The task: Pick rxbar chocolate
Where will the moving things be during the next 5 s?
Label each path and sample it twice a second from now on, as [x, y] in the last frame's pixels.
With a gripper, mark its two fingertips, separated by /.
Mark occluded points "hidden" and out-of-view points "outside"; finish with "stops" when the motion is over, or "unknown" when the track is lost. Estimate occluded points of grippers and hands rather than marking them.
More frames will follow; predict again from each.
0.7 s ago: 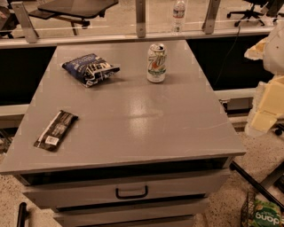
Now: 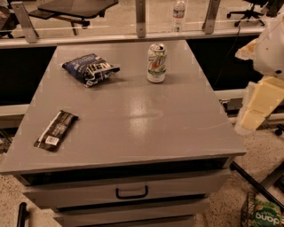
black RXBAR chocolate bar: [56, 130] [56, 130] [56, 130] [56, 130] [56, 130] [56, 130] [56, 130] [52, 135] [38, 147] [35, 147] [38, 138]
robot gripper: [242, 132]/[237, 55] [212, 134]/[205, 62] [182, 136]/[173, 70] [154, 135]/[142, 74] [122, 126]/[106, 73] [102, 129]/[84, 80] [89, 133]/[71, 89] [77, 134]/[62, 103] [58, 129]/[54, 126] [53, 128]/[49, 124] [59, 122]/[55, 119]

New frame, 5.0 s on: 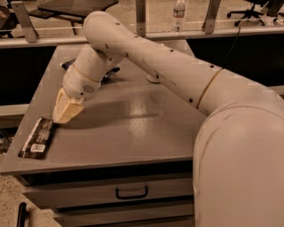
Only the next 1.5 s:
black RXBAR chocolate bar: [38, 138] [46, 125] [54, 111] [59, 102]
robot gripper: [59, 122]/[55, 119] [60, 106]/[56, 103] [62, 90]/[57, 87] [63, 80]/[58, 77]

